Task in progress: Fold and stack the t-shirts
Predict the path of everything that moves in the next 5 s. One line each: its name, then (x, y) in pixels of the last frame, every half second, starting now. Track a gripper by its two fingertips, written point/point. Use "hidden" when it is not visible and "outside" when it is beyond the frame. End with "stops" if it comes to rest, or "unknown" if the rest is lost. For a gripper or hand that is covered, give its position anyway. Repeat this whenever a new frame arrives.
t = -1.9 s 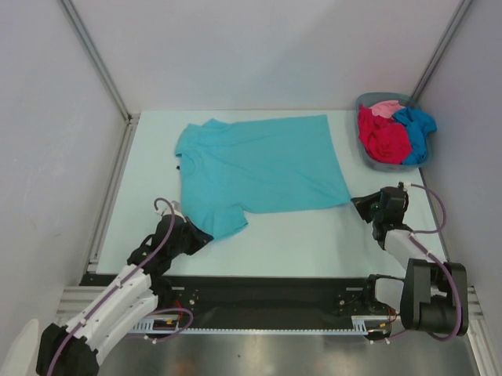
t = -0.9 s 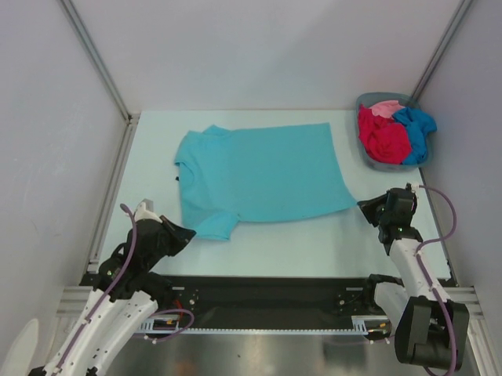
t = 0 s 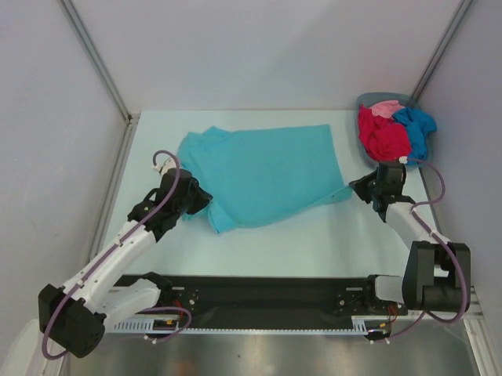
robot's left gripper: (210, 196)/(210, 196) (190, 188)/(190, 188) (189, 176)/(189, 176) (180, 179)/(201, 165) (182, 154)/(203, 139) (192, 136)/(211, 125) (183, 130)/(195, 120) (185, 143)/(198, 133) (173, 145)/(188, 135) (170, 142)/(186, 133) (183, 144)/(197, 136)
robot's right gripper: (352, 183)/(352, 183) (352, 169)/(352, 169) (349, 168)/(349, 168) (343, 162)/(351, 174) (339, 132)/(348, 144) (330, 127)/(339, 137) (339, 122)/(348, 131) (329, 124)/(337, 132) stops

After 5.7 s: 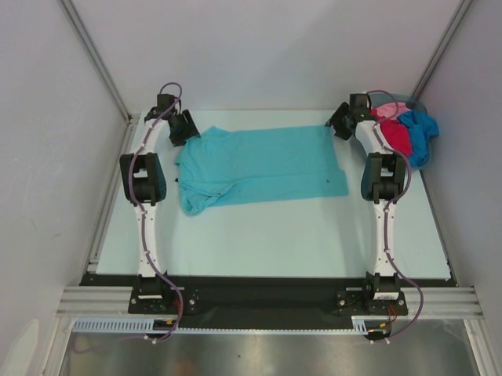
turquoise t-shirt: (256, 166) (257, 166) (258, 166) (258, 166) (258, 167) (259, 167) (259, 166) (261, 165) (261, 169) (260, 178) (259, 181)
robot's left gripper: (187, 144)/(200, 137) (190, 146)/(201, 140) (191, 147)/(201, 142) (200, 143)/(200, 143) (200, 144)/(200, 144) (201, 139)/(201, 139) (200, 144)/(200, 144) (196, 139)/(196, 139) (193, 152)/(193, 152) (189, 157)/(189, 157) (189, 165)/(189, 165)
robot's right gripper: (327, 126)/(337, 135) (324, 124)/(331, 132) (326, 135)/(326, 135) (326, 136)/(326, 136) (330, 138)/(330, 138) (330, 133)/(330, 133) (325, 134)/(325, 134) (329, 122)/(329, 122) (337, 134)/(337, 134) (345, 150)/(345, 150) (342, 165)/(342, 165)

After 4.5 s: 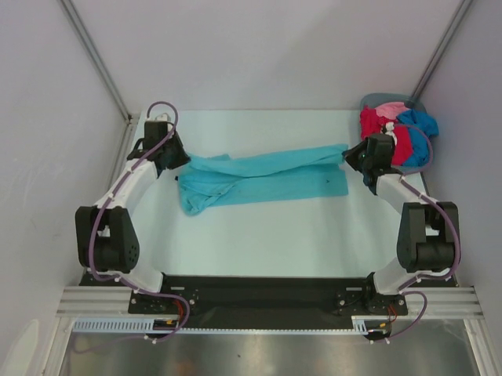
robot's left gripper: (189, 159)/(189, 159) (190, 164)/(190, 164) (193, 136)/(193, 136) (194, 136)/(194, 136) (189, 160)/(189, 160) (183, 160)/(183, 160) (173, 171)/(195, 161) (173, 168)/(195, 156) (180, 196)/(203, 185) (171, 188)/(194, 177) (181, 188)/(192, 182)
robot's right gripper: (345, 153)/(345, 153) (341, 165)/(341, 165) (337, 134)/(337, 134) (335, 141)/(335, 141) (339, 154)/(339, 154) (345, 153)/(345, 153) (338, 155)/(349, 167) (340, 135)/(352, 149) (337, 166)/(350, 179) (343, 168)/(355, 183) (345, 174)/(355, 189)

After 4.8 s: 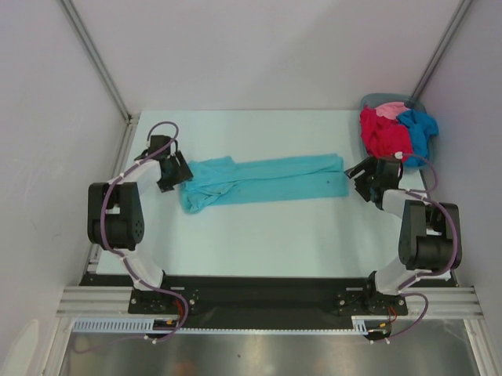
robot's left gripper: (174, 188)/(190, 179) (187, 187)/(196, 181) (189, 189)/(197, 184) (192, 187)/(192, 187) (192, 178)/(192, 178) (218, 143)/(218, 143) (228, 148)/(228, 148) (200, 144)/(223, 139) (188, 154)/(211, 145) (193, 183)/(214, 172) (195, 173)/(215, 162)
robot's right gripper: (346, 172)/(356, 187) (342, 168)/(349, 182) (322, 161)/(332, 173) (334, 175)/(334, 175) (333, 182)/(333, 182) (305, 209)/(305, 209) (286, 227)/(286, 227) (278, 221)/(292, 228) (310, 174)/(324, 184) (298, 165)/(310, 173) (279, 153)/(289, 160)

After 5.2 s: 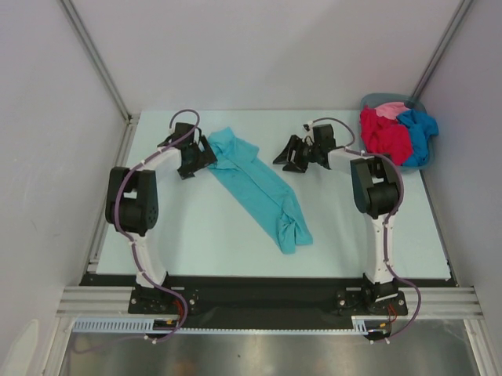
turquoise t-shirt: (258, 190) (258, 190) (257, 190) (257, 190) (257, 196) (254, 201) stops
robot's left gripper: (195, 175)/(215, 163) (199, 164)/(215, 155) (201, 166)/(215, 159) (203, 169)/(206, 167) (207, 151)/(207, 151) (221, 147)/(221, 147) (205, 157)/(222, 151) (192, 169)/(211, 162) (194, 180)/(211, 172) (194, 178)/(211, 170) (202, 174)/(203, 174)
robot's right gripper: (275, 163)/(284, 169) (281, 178)/(290, 184) (285, 187)/(294, 193) (291, 201)/(295, 203) (296, 213)/(296, 213) (277, 224)/(280, 225) (286, 191)/(298, 198) (264, 165)/(275, 171) (259, 153)/(268, 159) (241, 156)/(249, 161) (241, 164)/(241, 164)

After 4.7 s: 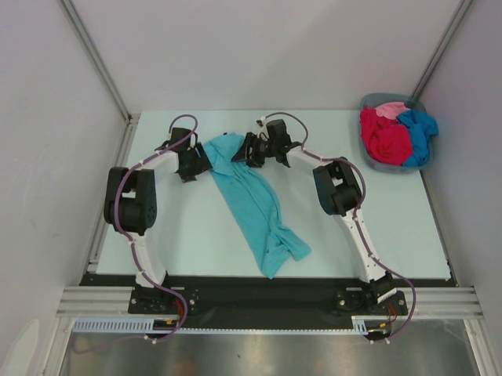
turquoise t-shirt: (253, 202) (253, 203) (261, 196) (272, 173) (272, 172) (272, 172) (272, 172) (272, 172) (272, 172) (273, 174) (272, 181)
robot's left gripper: (196, 178)/(211, 170) (202, 171)/(202, 171) (214, 161)/(218, 159) (220, 166)/(230, 162) (223, 167)/(236, 162) (229, 182)/(244, 175) (239, 209)/(254, 204) (246, 229)/(260, 226) (255, 235)/(263, 233) (255, 236)/(256, 236) (254, 240)/(254, 240)
robot's right gripper: (233, 161)/(241, 165) (247, 164)/(247, 164) (263, 153)/(263, 153) (285, 136)/(285, 136) (284, 132)/(293, 140) (306, 143)/(319, 154) (303, 194)/(316, 203) (297, 218)/(311, 225) (291, 223)/(301, 230) (293, 233)/(293, 233) (290, 243)/(290, 243)

